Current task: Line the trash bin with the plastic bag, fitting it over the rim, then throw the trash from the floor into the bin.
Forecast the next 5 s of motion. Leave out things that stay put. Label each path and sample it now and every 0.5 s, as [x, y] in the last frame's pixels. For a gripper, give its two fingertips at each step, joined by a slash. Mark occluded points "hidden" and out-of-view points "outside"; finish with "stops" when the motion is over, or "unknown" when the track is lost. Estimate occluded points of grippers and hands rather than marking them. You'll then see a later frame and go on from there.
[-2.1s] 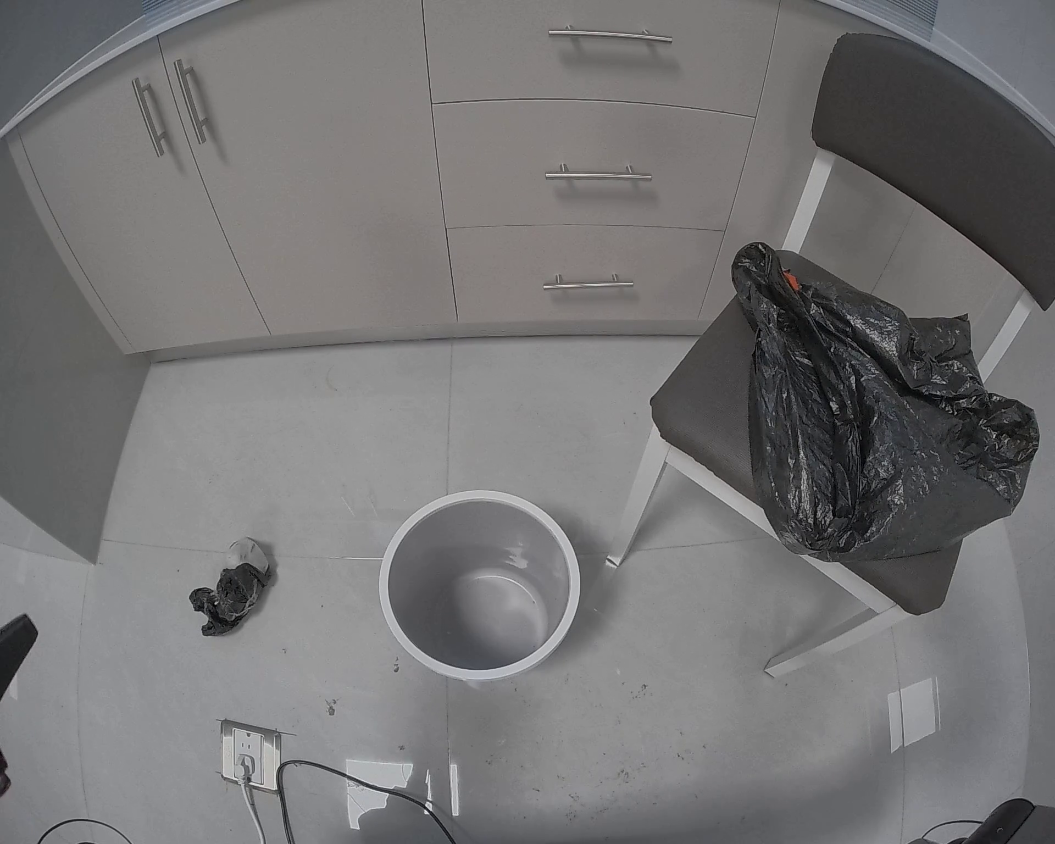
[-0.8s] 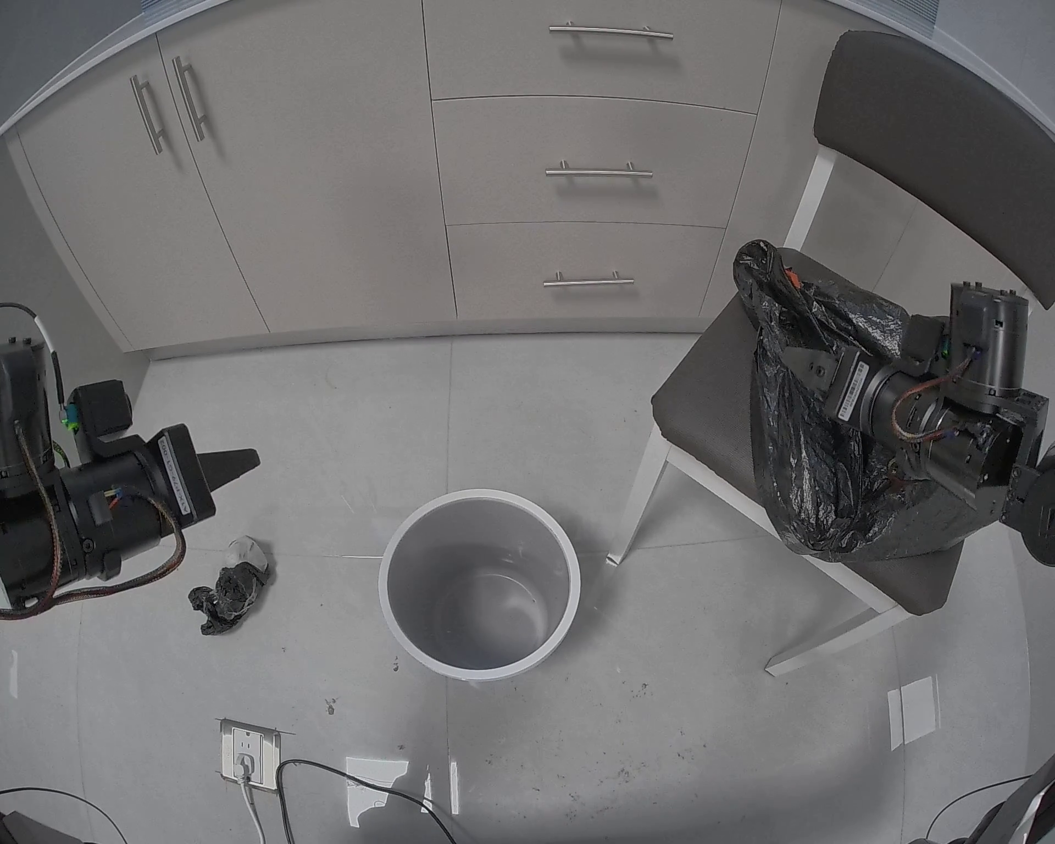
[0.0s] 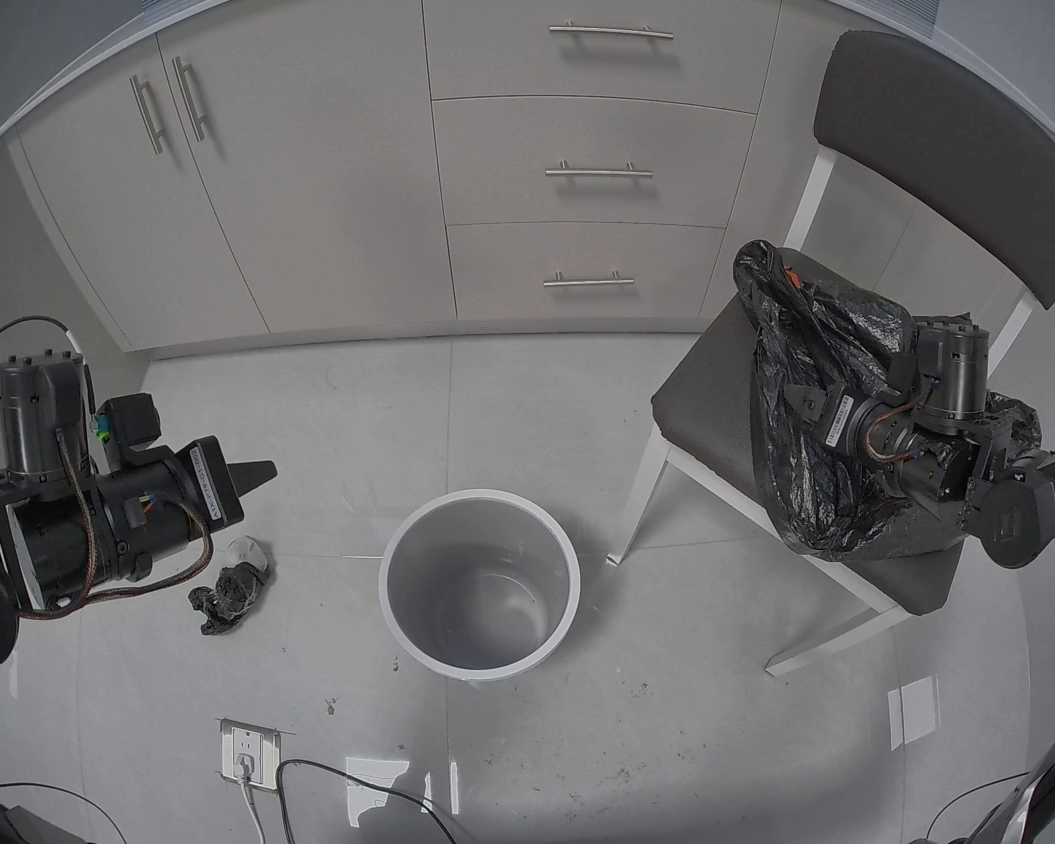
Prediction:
black plastic bag: [874, 419] [874, 419] [865, 414] [857, 411] [830, 418] [784, 441] [775, 438] [779, 428] [795, 418] stops
robot's left gripper: [269, 469]/[272, 467] [278, 472]/[281, 470] [279, 475]/[283, 473] [277, 476]/[281, 474] [296, 486]/[299, 484] [385, 509]/[387, 505] [448, 508]/[450, 504] [493, 535]/[495, 531] [486, 547]/[518, 477] [563, 565]/[604, 506] [615, 584]/[661, 537]
robot's right gripper: [793, 388]/[865, 419] [811, 388]/[849, 407] [836, 387]/[839, 389] [795, 387]/[797, 390] [805, 362]/[805, 366] [776, 340]/[775, 345] [795, 274]/[792, 280] [843, 194]/[838, 201] [852, 178]/[848, 185] [858, 164]/[853, 171] [854, 162]/[850, 169]

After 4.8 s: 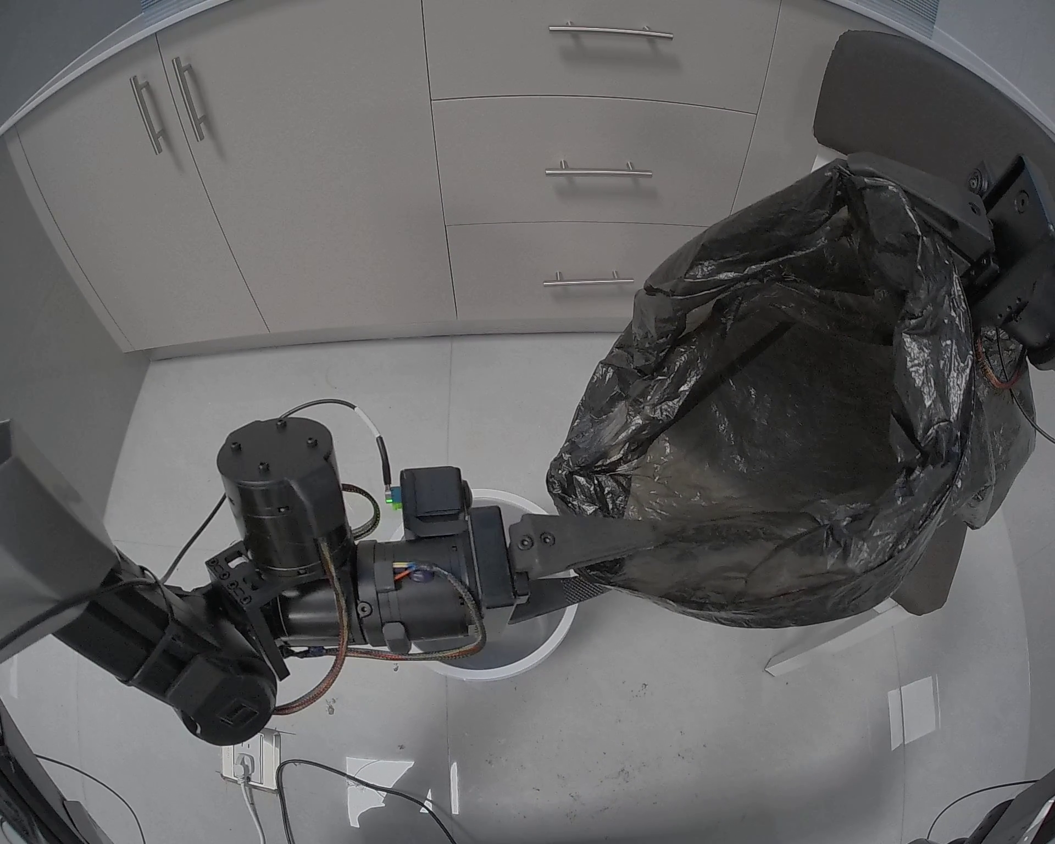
black plastic bag: [798, 410] [801, 419] [724, 435] [648, 452] [570, 473] [514, 529] [429, 514] [429, 510] [457, 499] [485, 486] [480, 478]
robot's left gripper: [608, 582]/[654, 532] [628, 556]/[633, 551] [572, 539]/[574, 537] [452, 501]/[453, 498] [363, 475]/[362, 471] [285, 466]/[283, 462] [265, 488]/[263, 485] [279, 498]/[279, 495] [334, 470]/[334, 464] [350, 491]/[350, 485] [345, 505]/[345, 500]
robot's right gripper: [855, 160]/[850, 167] [851, 167]/[847, 175] [834, 193]/[829, 201] [766, 267]/[763, 273] [689, 306]/[688, 311] [601, 350]/[600, 355] [514, 329]/[519, 332] [486, 342]/[491, 344] [549, 354]/[554, 356] [528, 377]/[534, 378] [488, 351]/[493, 355]

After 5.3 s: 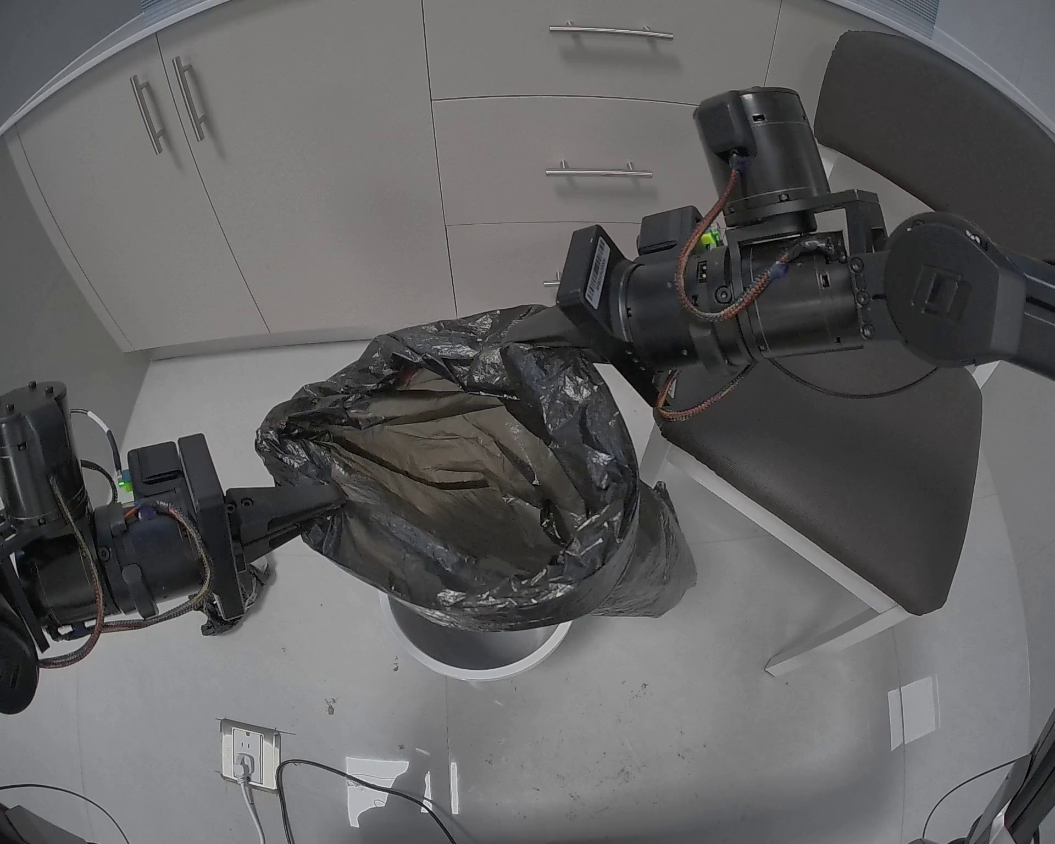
black plastic bag: [476, 473] [462, 514] [468, 534] [456, 561] [446, 566] [438, 538] [442, 543] [448, 556] [454, 570] [457, 583] [461, 587]
robot's left gripper: [337, 500]/[337, 495] [329, 540]/[330, 536] [318, 553]/[318, 548] [305, 571]/[305, 566] [301, 544]/[301, 540] [304, 504]/[305, 502] [320, 542]/[322, 540] [334, 598]/[336, 597] [339, 627]/[342, 627] [342, 646]/[344, 647] [353, 648]/[356, 649]
robot's right gripper: [508, 337]/[513, 341] [493, 379]/[498, 382] [474, 407]/[479, 411] [457, 462]/[463, 466] [442, 472]/[448, 475] [431, 478]/[436, 480] [447, 467]/[452, 469] [453, 483]/[457, 485] [461, 509]/[465, 510] [478, 531]/[482, 532] [491, 542]/[495, 543]

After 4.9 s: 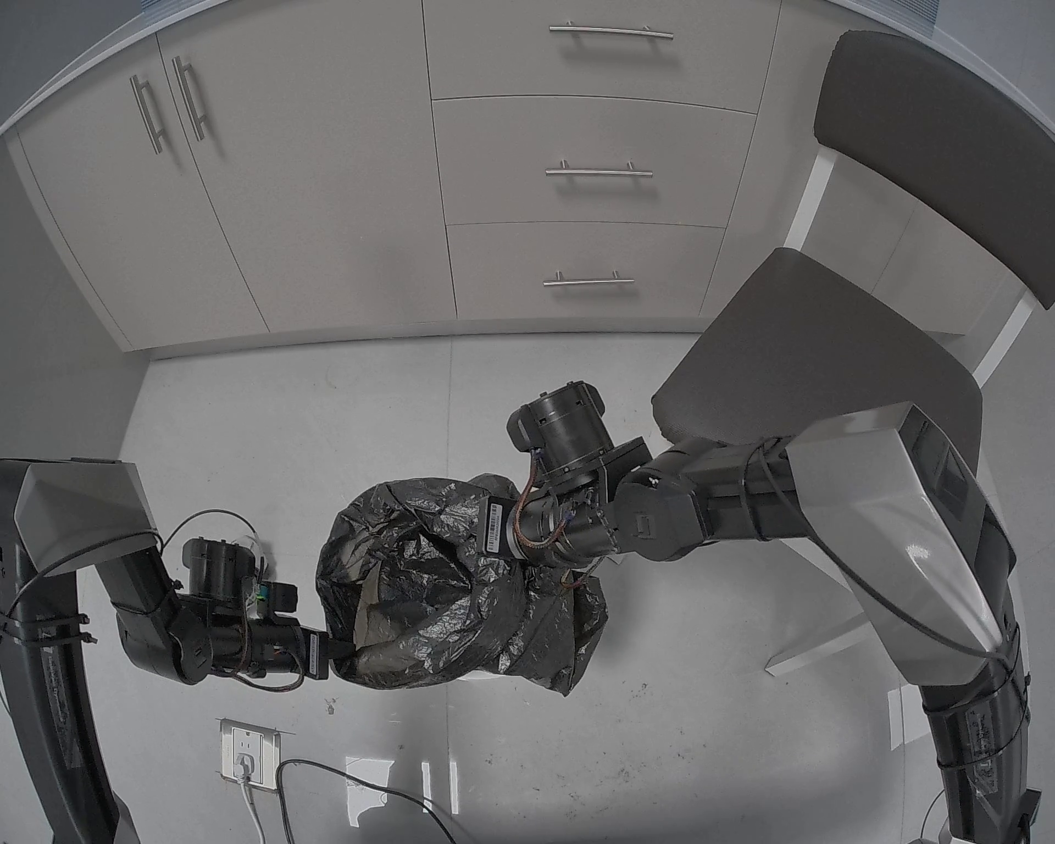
black plastic bag: [460, 587] [463, 587] [470, 587] [472, 585] [474, 582] [476, 580] [483, 590] [482, 590] [482, 590] [480, 589] [472, 583]
robot's left gripper: [352, 646]/[354, 647] [343, 643]/[375, 651] [329, 568]/[385, 567] [430, 532]/[495, 538] [455, 587]/[523, 607] [472, 563]/[541, 570] [476, 566]/[543, 565] [475, 560]/[541, 553] [496, 554]/[503, 553] [466, 546]/[469, 545] [420, 530]/[423, 529]
robot's right gripper: [489, 540]/[493, 541] [490, 540]/[495, 541] [488, 535]/[492, 536] [481, 530]/[486, 531] [479, 518]/[483, 519] [479, 516]/[484, 517] [434, 506]/[521, 522] [436, 492]/[525, 510] [442, 471]/[532, 494] [468, 479]/[558, 492] [515, 522]/[603, 530]

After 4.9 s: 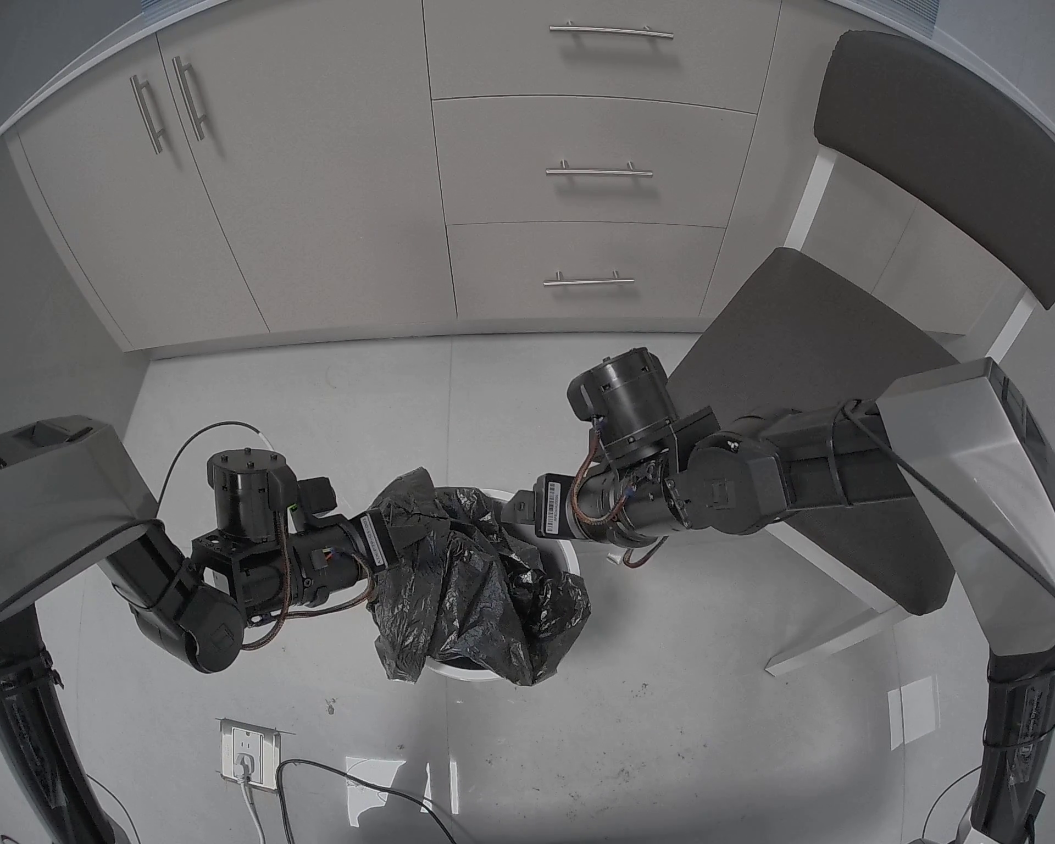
black plastic bag: [473, 584] [468, 580] [465, 580] [464, 580] [462, 578] [455, 573] [465, 584] [480, 601] [495, 618] [490, 626] [488, 617]
round grey trash bin: [480, 584] [480, 584] [480, 584] [480, 584] [480, 584] [480, 584] [494, 593] [510, 607] [526, 621] stops
robot's left gripper: [421, 530]/[424, 529] [410, 523]/[413, 522] [408, 521]/[411, 520] [409, 519]/[411, 518] [408, 518]/[410, 517] [407, 515]/[409, 513] [407, 516]/[410, 515] [411, 518]/[414, 517] [418, 526]/[421, 525] stops
robot's right gripper: [508, 513]/[595, 522] [505, 583]/[597, 587] [493, 632]/[587, 629] [449, 621]/[541, 621] [450, 595]/[535, 599] [445, 573]/[525, 580] [462, 632]/[538, 634] [489, 668]/[567, 664] [489, 686]/[569, 678] [494, 702]/[569, 679] [476, 654]/[551, 627]

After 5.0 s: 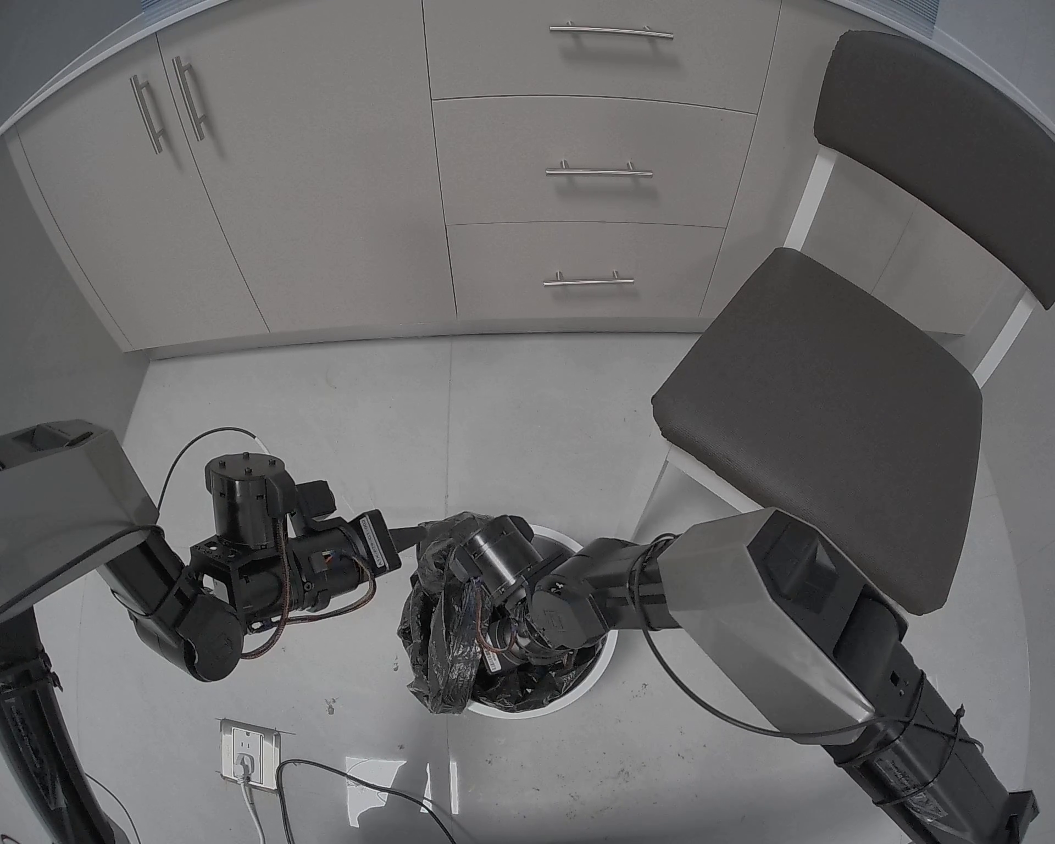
robot's left gripper: [423, 532]/[425, 531] [429, 530]/[432, 529] [432, 536]/[434, 535] [433, 538]/[435, 537] [432, 545]/[434, 544] [429, 541]/[431, 540] [426, 545]/[428, 544] [419, 547]/[422, 546] [421, 550]/[423, 549] [429, 570]/[432, 571] [437, 579]/[440, 580]
robot's right gripper: [476, 654]/[551, 627] [523, 665]/[598, 620] [492, 645]/[582, 633] [461, 653]/[550, 653] [450, 656]/[534, 652] [491, 658]/[495, 658] [540, 657]/[544, 656] [586, 641]/[589, 640] [587, 619]/[590, 617] [586, 602]/[590, 601] [591, 579]/[595, 577]

